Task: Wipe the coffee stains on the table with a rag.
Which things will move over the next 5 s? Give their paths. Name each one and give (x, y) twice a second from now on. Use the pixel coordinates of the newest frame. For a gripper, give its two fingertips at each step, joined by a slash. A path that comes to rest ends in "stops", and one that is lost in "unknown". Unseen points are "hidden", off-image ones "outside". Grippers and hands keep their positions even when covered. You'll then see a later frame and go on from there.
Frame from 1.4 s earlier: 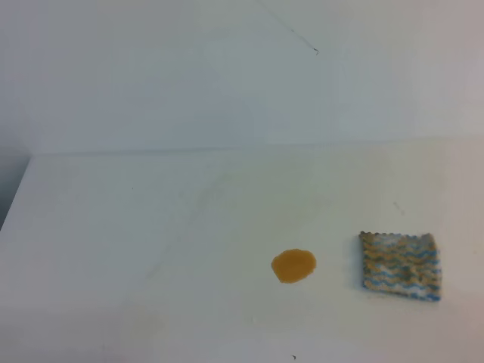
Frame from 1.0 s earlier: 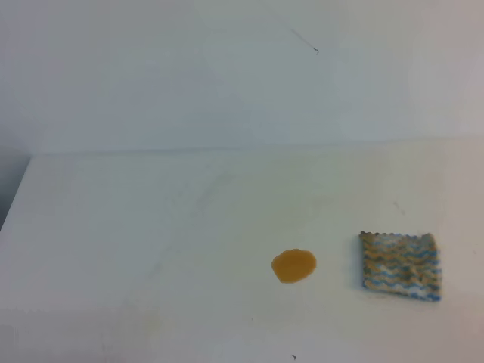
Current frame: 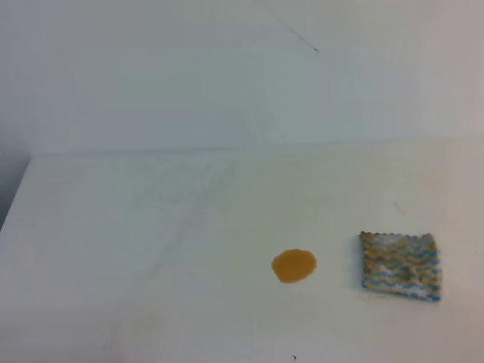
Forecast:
blue and tan striped rag: (401, 266) (401, 266) (401, 266) (401, 266) (401, 266) (401, 266) (401, 266) (401, 266) (398, 267) (372, 270) (315, 274)
black robot gripper: outside outside outside outside outside outside (438, 252)/(450, 276) (386, 271)/(401, 291) (385, 275)/(396, 295) (363, 274)/(372, 294) (307, 277)/(317, 295)

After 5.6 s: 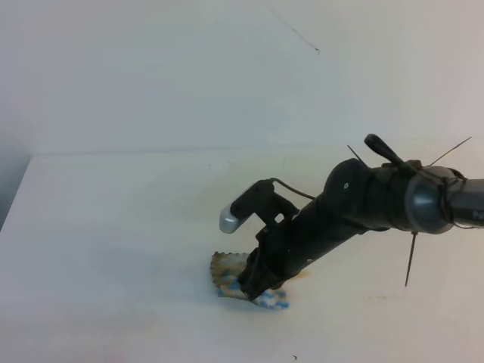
blue and tan striped rag: (248, 280) (243, 279) (238, 278) (233, 277) (376, 229) (396, 260) (371, 266) (344, 261) (317, 256) stops
black robot gripper: (240, 281)/(250, 297) (230, 286)/(240, 299) (220, 290)/(229, 301) (209, 294)/(219, 303) (334, 231)/(341, 241) (358, 257)/(364, 268) (353, 220)/(357, 236) (347, 161)/(348, 184) (341, 102)/(339, 132) outside outside

